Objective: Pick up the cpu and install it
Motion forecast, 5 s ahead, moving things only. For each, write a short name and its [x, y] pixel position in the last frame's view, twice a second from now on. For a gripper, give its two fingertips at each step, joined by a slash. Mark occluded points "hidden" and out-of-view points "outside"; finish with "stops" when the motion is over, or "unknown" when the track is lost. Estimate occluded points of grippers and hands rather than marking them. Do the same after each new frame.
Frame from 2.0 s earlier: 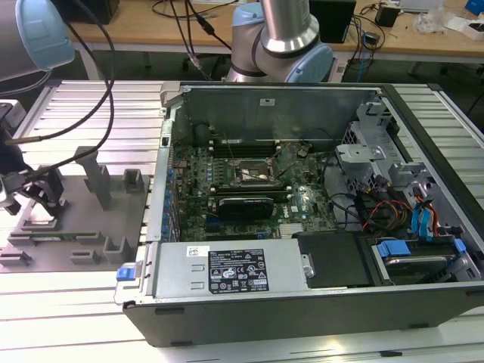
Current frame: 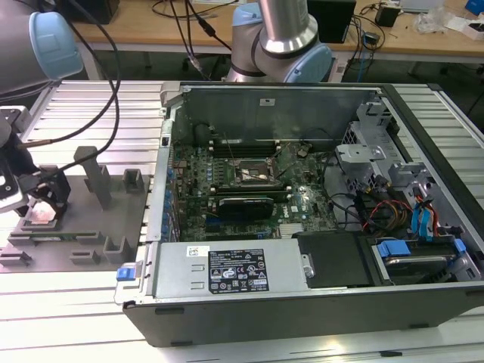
silver square cpu: [42, 214] [42, 214] [42, 214] [42, 214] [42, 214] [41, 213] [39, 211] [36, 207] [33, 204] [31, 202] [30, 200]
gripper: [62, 213]/[27, 214] [63, 214]/[28, 215] [62, 214]/[28, 215] [61, 214]/[31, 215] [60, 214]/[30, 214] [61, 214]/[31, 214] [61, 213]/[30, 214] [55, 208]/[29, 209] [52, 204]/[26, 204] [50, 200]/[23, 201] [49, 200]/[23, 200]

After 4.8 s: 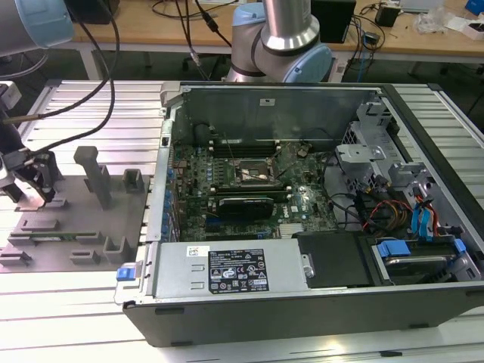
silver square cpu: [30, 200] [30, 200] [29, 199] [28, 197] [26, 194] [23, 191] [21, 188] [19, 186] [17, 183] [15, 181] [13, 179]
gripper: [50, 200]/[23, 200] [49, 200]/[23, 200] [49, 199]/[22, 200] [48, 198]/[21, 198] [46, 194]/[18, 194] [44, 191]/[16, 192] [42, 188]/[14, 189] [40, 185]/[12, 186] [38, 183]/[10, 184] [36, 181]/[8, 181] [35, 178]/[6, 179]

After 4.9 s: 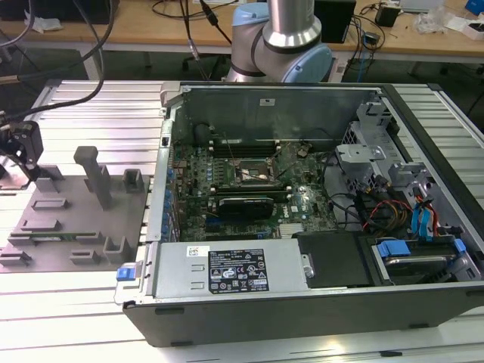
silver square cpu: [14, 179] [13, 178] [11, 175] [8, 172] [7, 171] [6, 169] [4, 167] [2, 165] [1, 163] [0, 161] hidden
gripper: [35, 178]/[6, 179] [34, 177]/[4, 177] [32, 175]/[3, 175] [31, 172]/[1, 173] [29, 171]/outside [28, 169]/outside [27, 167]/outside [25, 164]/outside [24, 162]/outside [23, 160]/outside [21, 158]/outside

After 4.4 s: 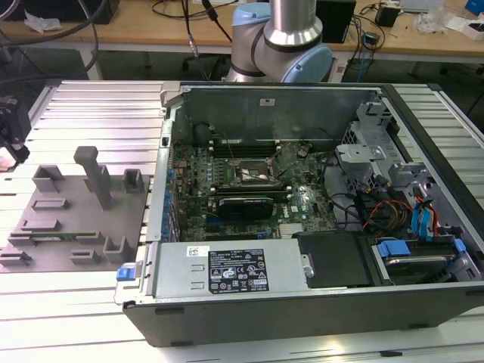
gripper: [23, 161]/outside [21, 158]/outside [19, 155]/outside [15, 149]/outside [12, 144]/outside [10, 140]/outside [7, 136]/outside [2, 129]/outside outside outside outside

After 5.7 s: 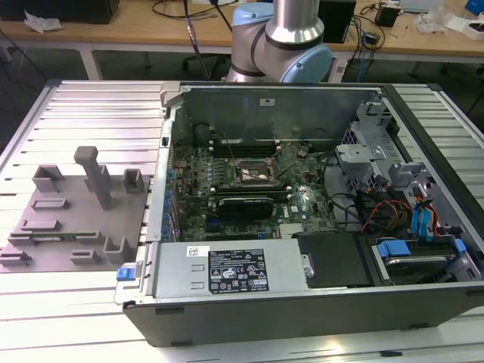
silver square cpu: hidden hidden hidden hidden hidden hidden hidden [0, 82] [0, 82] [3, 82] [12, 82]
gripper: outside outside outside outside outside outside outside [10, 84]/outside [20, 84]/outside [27, 84]/outside [37, 84]/outside

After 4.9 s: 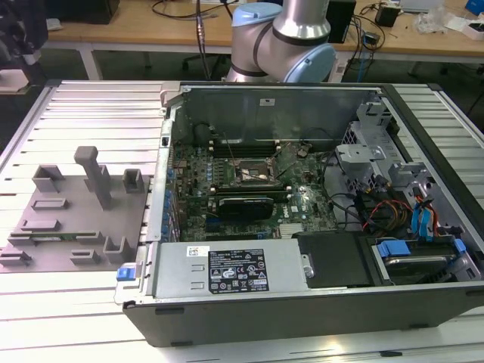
silver square cpu: [10, 82] [18, 82] [28, 82] [39, 82] [48, 82] [62, 82] [80, 82] [100, 82] [110, 82] [121, 82] [130, 82]
gripper: [35, 84]/outside [46, 84]/[7, 84] [55, 84]/[16, 84] [66, 84]/[28, 84] [76, 84]/[38, 84] [86, 84]/[48, 84] [103, 84]/[65, 85] [119, 85]/[82, 85] [133, 85]/[96, 85] [142, 85]/[105, 85] [151, 85]/[114, 85]

